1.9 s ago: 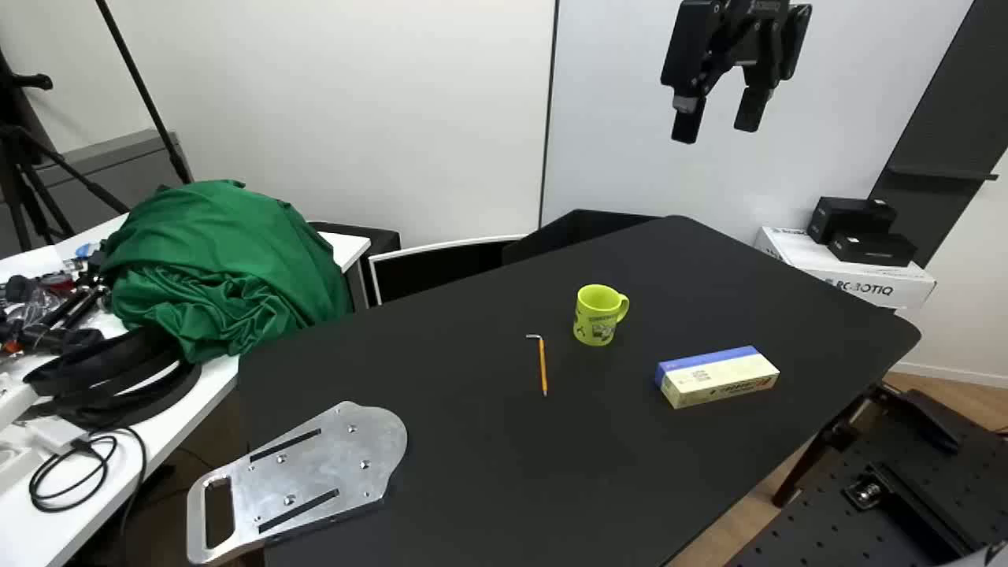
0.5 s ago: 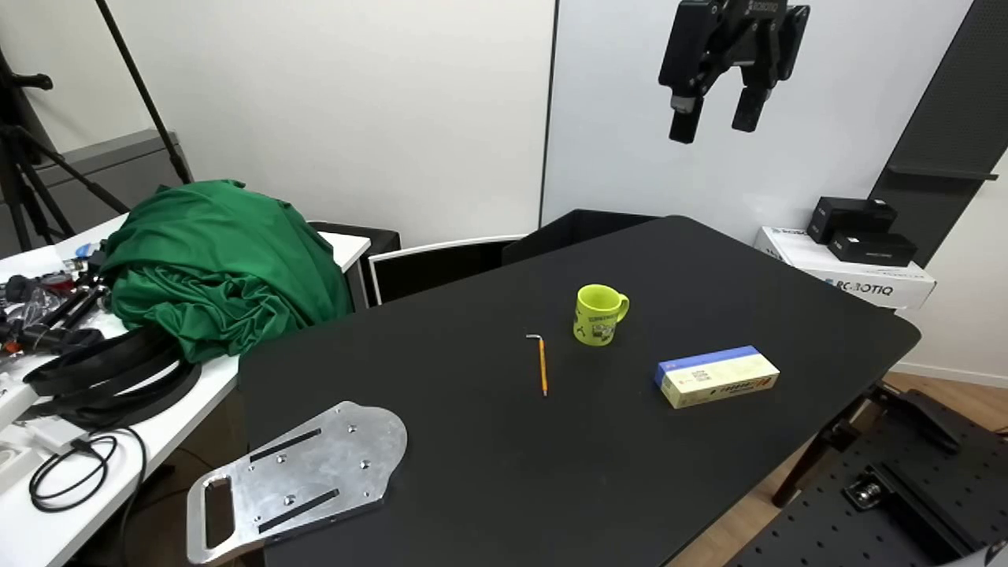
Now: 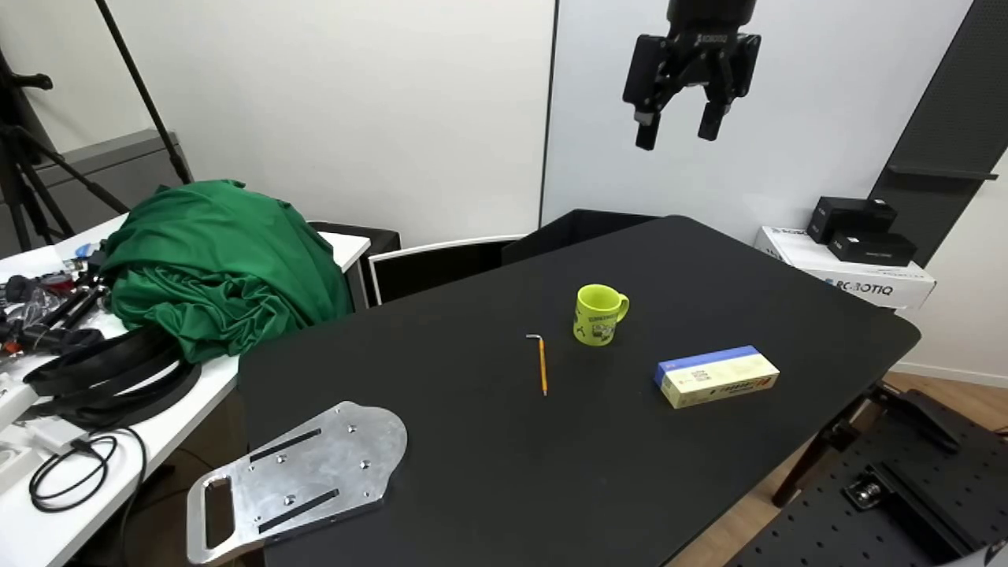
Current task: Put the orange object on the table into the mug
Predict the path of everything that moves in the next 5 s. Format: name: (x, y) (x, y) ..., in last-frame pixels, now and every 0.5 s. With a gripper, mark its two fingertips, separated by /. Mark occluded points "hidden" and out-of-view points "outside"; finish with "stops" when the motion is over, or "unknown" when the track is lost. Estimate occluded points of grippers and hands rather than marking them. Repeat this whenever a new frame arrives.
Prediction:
black two-finger gripper: (644, 148)/(707, 139) (588, 167)/(653, 162) (520, 203)/(584, 207) (484, 230)/(545, 238) (486, 234)/(547, 242) (507, 266)/(563, 273) (528, 298)/(580, 304) (508, 316)/(559, 323) (506, 329)/(556, 335) (513, 335)/(562, 341) (518, 341)/(565, 347)

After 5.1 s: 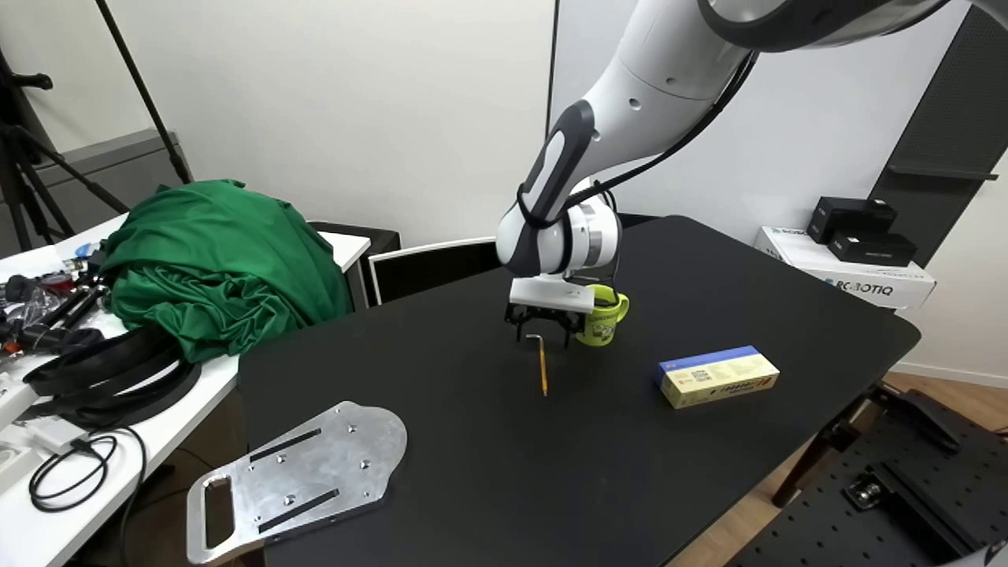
orange hex key: (542, 364) (542, 364) (541, 364) (535, 363) (527, 353) (521, 311) (537, 274) (568, 252) (594, 242) (617, 237) (630, 243)
black two-finger gripper: (518, 342)/(565, 348) (518, 346)/(565, 352) (520, 351)/(556, 355) (525, 347)/(539, 348) (527, 335)/(533, 336) (521, 293)/(527, 295) (536, 256)/(543, 257) (566, 233)/(573, 233) (592, 222)/(599, 222) (616, 217)/(623, 217) (630, 223)/(637, 223)

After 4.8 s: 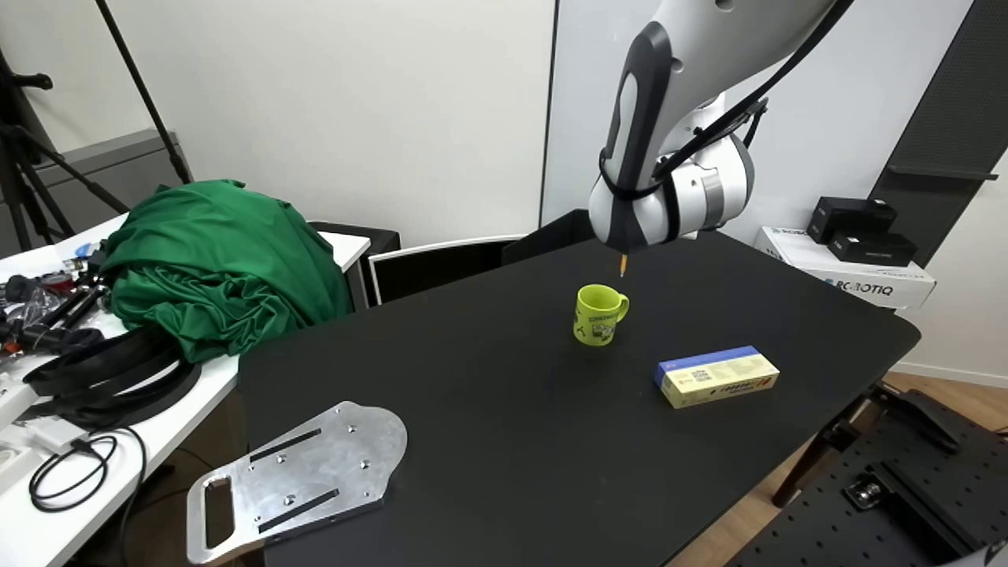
orange hex key: (628, 243) (631, 244) (620, 240) (608, 237) (605, 250) (606, 264) (605, 273) (603, 286) (601, 295) stops
black two-finger gripper: (628, 222)/(635, 222) (633, 224)/(639, 224) (621, 220)/(628, 220) (609, 217)/(616, 217) (606, 230)/(613, 230) (608, 243)/(614, 243) (607, 253)/(613, 253) (603, 266)/(610, 266) (598, 275)/(612, 275) (580, 269)/(615, 269) (562, 258)/(616, 260)

